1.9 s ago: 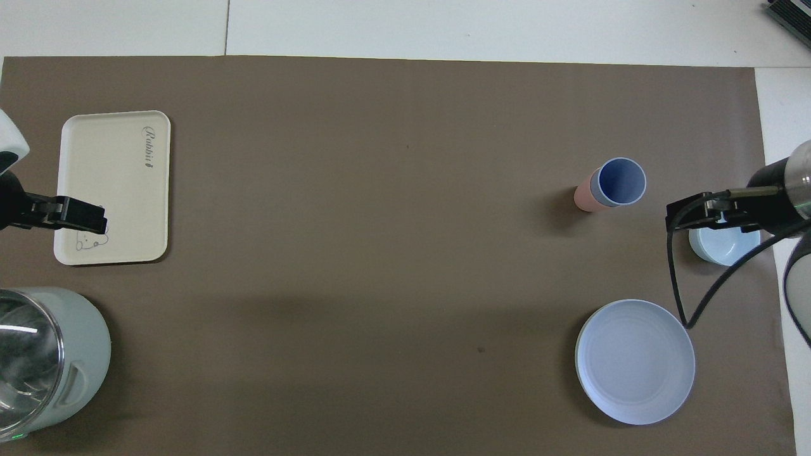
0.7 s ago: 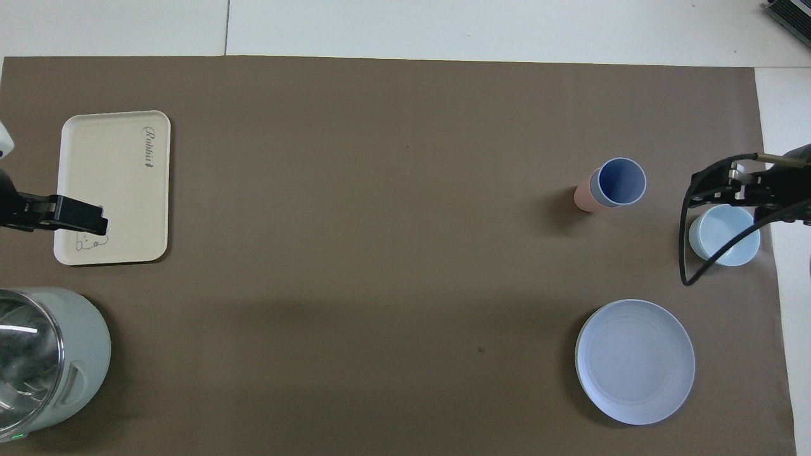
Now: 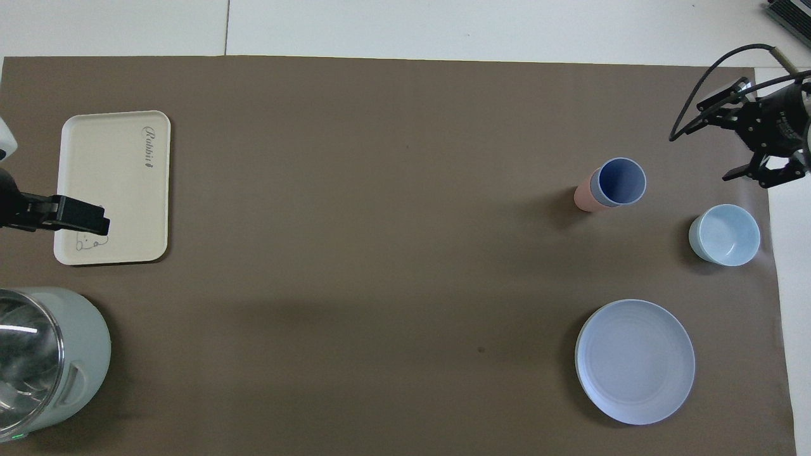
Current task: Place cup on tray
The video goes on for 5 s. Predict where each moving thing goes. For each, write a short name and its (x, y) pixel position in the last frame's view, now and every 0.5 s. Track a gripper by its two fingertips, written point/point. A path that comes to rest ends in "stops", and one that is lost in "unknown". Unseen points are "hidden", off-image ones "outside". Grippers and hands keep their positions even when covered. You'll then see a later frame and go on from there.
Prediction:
blue cup: (615, 184) (615, 184) (615, 184) (615, 184) (614, 184) (611, 185) (597, 191) (547, 194) (470, 196) (431, 194) (429, 193)
pink cup: (604, 187) (604, 187) (604, 187) (604, 187) (604, 188) (601, 189) (590, 193) (545, 196) (471, 199) (435, 197) (433, 195)
robot's left gripper: (103, 226)/(35, 224) (105, 228)/(37, 225) (105, 228)/(38, 225) (111, 230)/(44, 228) (111, 231)/(44, 229) (114, 231)/(48, 229) (124, 232)/(58, 229) (143, 223)/(78, 226) (309, 212)/(248, 235) (422, 218)/(368, 243) (425, 192)/(383, 216)
robot's right gripper: (726, 173)/(691, 130) (688, 175)/(665, 135) (648, 181)/(633, 142) (624, 203)/(610, 166) (617, 215)/(603, 176) (605, 212)/(594, 172) (583, 216)/(573, 180) (542, 220)/(527, 181) (469, 224)/(457, 180) (440, 224)/(431, 179) (439, 222)/(430, 177)

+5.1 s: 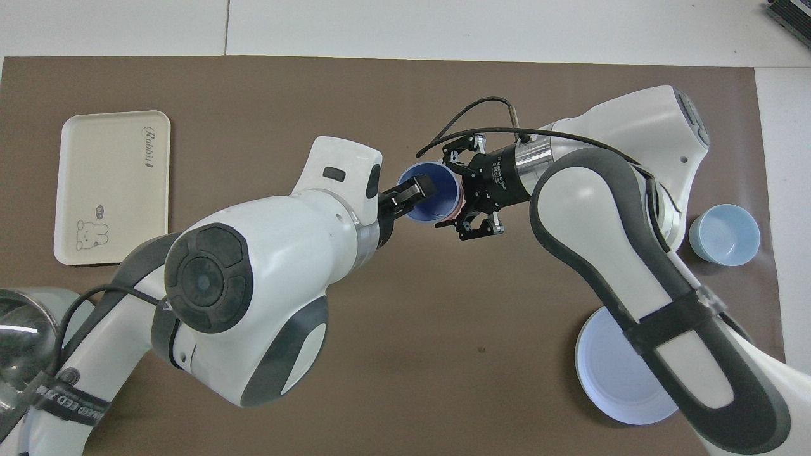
blue cup: (430, 193) (428, 189) (422, 176) (270, 136) (120, 144) (84, 182) (106, 190) stops
pink cup: (433, 195) (434, 193) (438, 186) (473, 172) (539, 161) (588, 170) (597, 180) (599, 185) (606, 183) stops
robot's left gripper: (425, 188)/(384, 213) (412, 192)/(406, 196) (399, 184)/(396, 186) (249, 143)/(246, 146) (64, 154)/(61, 156) (61, 187)/(58, 188) (85, 192)/(81, 193) (85, 182)/(47, 191) (69, 202)/(3, 202) (114, 251)/(48, 246) (110, 231)/(42, 226)
robot's right gripper: (439, 222)/(430, 177) (440, 219)/(432, 174) (442, 213)/(435, 168) (469, 200)/(465, 155) (535, 185)/(536, 142) (574, 197)/(574, 158) (582, 203)/(582, 165) (584, 207)/(584, 170) (593, 205)/(597, 167) (621, 213)/(620, 170) (684, 208)/(658, 174)

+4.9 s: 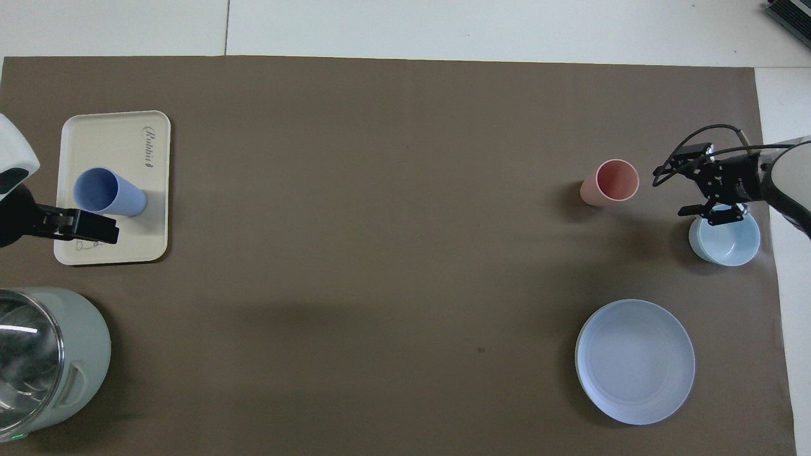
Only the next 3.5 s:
robot's left gripper: (113, 236)/(46, 230) (110, 228)/(43, 224) (96, 232)/(28, 228) (128, 236)/(61, 228) (119, 237)/(50, 230) (114, 241)/(46, 235) stops
robot's right gripper: (678, 210)/(656, 173) (693, 208)/(651, 185) (663, 204)/(607, 198) (687, 210)/(623, 205) (720, 205)/(651, 199) (724, 217)/(654, 211) (730, 218)/(659, 211) (759, 214)/(688, 209)

